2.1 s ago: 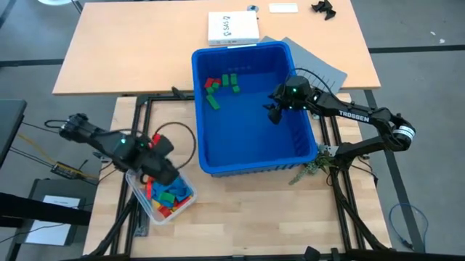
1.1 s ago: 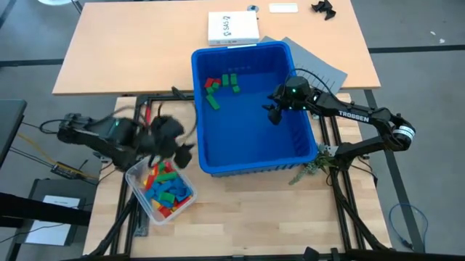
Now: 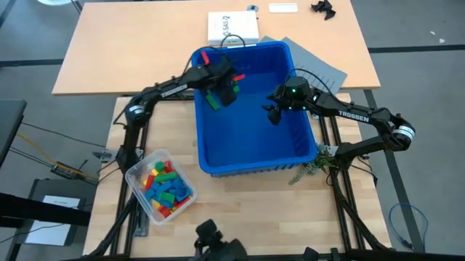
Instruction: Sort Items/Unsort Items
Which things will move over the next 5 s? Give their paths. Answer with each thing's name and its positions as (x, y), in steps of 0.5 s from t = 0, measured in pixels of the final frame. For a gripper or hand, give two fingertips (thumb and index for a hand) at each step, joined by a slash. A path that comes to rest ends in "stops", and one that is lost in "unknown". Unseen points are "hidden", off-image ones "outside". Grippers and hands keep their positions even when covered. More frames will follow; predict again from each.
long green block: (213, 102) hidden hidden (222, 108) hidden (214, 112) (214, 112) (214, 112) (217, 109) (220, 105) (215, 101)
gloved left hand: outside (208, 252)/(197, 243) outside (217, 254)/(203, 255) (216, 242)/(204, 238) (220, 240)/(208, 237) (221, 249)/(210, 241) (214, 248)/(201, 239) (214, 249)/(202, 241) (217, 251)/(206, 244) outside
robot's left gripper: (221, 84)/(225, 89) (214, 96)/(215, 96) (220, 105)/(220, 105) (232, 104)/(233, 106) (228, 108)/(224, 115) (228, 107)/(225, 114) (226, 106)/(225, 113) (218, 101)/(223, 110) (219, 106)/(221, 112) (226, 99)/(228, 104) (230, 88)/(232, 93)

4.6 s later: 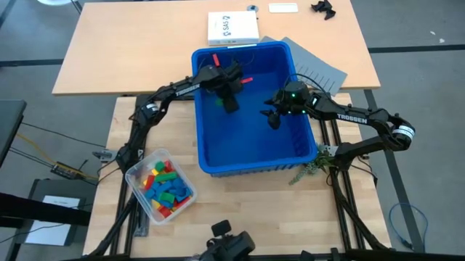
long green block: (222, 102) (214, 100) (197, 110) (183, 143) (174, 167) (166, 176) stops
robot's left gripper: (228, 96)/(230, 101) (228, 87)/(231, 92) (200, 102)/(203, 108) (185, 144)/(188, 149) (172, 163)/(176, 170) (179, 150)/(185, 162) (203, 101)/(211, 114) (230, 70)/(239, 79) (235, 78)/(243, 86) (233, 80)/(240, 88) (233, 88)/(239, 96)
robot's right gripper: (260, 112)/(264, 103) (260, 112)/(264, 103) (260, 111)/(264, 103) (260, 111)/(264, 103) (259, 111)/(263, 103) (259, 109)/(262, 101) (257, 105)/(262, 95) (259, 102)/(264, 92) stops

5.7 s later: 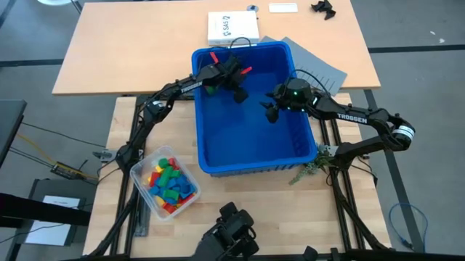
green rectangular block: hidden hidden hidden (216, 86) (199, 115) (171, 162) (171, 188) stops
robot's left gripper: (237, 84)/(243, 93) (236, 92)/(241, 99) (239, 90)/(241, 94) (227, 76)/(230, 82) (195, 106)/(199, 112) (171, 159)/(175, 164) (169, 161)/(177, 172) (210, 105)/(219, 116) (233, 71)/(242, 81) (234, 74)/(241, 83) (231, 79)/(237, 88)

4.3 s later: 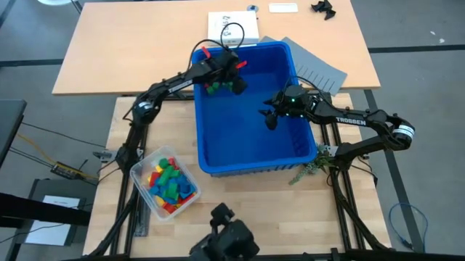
small green block: (232, 86) (230, 91) (228, 97) hidden hidden hidden hidden (234, 104) hidden hidden (237, 102)
robot's left gripper: (233, 71)/(241, 80) (232, 78)/(238, 87) (230, 80)/(236, 89) (229, 91)/(235, 99) (225, 97)/(232, 104) (230, 99)/(231, 100) (239, 92)/(239, 93) (236, 92)/(243, 101) (232, 97)/(239, 105) (230, 103)/(236, 111) (229, 103)/(232, 109)

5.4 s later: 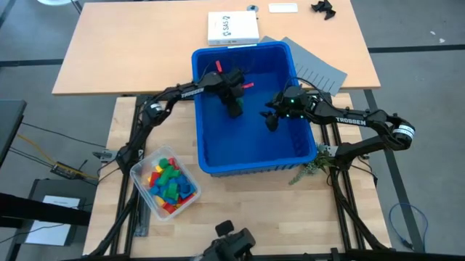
small green block: (239, 102) (229, 90) (198, 129) (173, 161) (167, 165) (162, 169) (158, 172) stops
green rectangular block: hidden hidden hidden (225, 80) hidden hidden hidden hidden hidden hidden (225, 96)
gloved left hand: (224, 249)/(212, 243) outside outside outside outside outside outside outside outside outside (228, 239)/(217, 230)
robot's left gripper: (232, 103)/(234, 108) (223, 91)/(226, 97) (188, 120)/(192, 126) (166, 167)/(170, 173) (168, 166)/(174, 176) (202, 104)/(210, 114) (234, 73)/(243, 82) (230, 72)/(240, 78) (228, 77)/(237, 82) (229, 84)/(236, 89) (233, 84)/(239, 91)

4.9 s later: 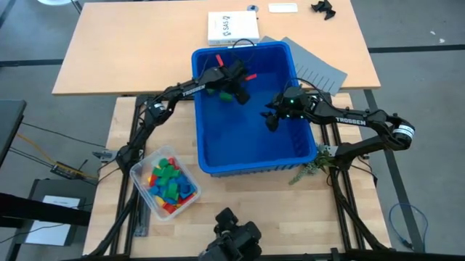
green rectangular block: (226, 96) (223, 96) hidden hidden (232, 90) hidden (167, 155) hidden (163, 165) stops
gloved left hand: (230, 241)/(218, 233) (223, 232)/(211, 221) (223, 234)/(211, 224) (228, 239)/(217, 230) outside outside outside outside outside outside outside
robot's left gripper: (234, 85)/(241, 92) (228, 88)/(230, 96) (227, 97)/(227, 105) (234, 93)/(234, 98) (226, 89)/(228, 95) (199, 104)/(202, 111) (167, 147)/(171, 153) (156, 159)/(161, 166) (178, 129)/(185, 140) (210, 82)/(218, 94) (225, 62)/(232, 73)

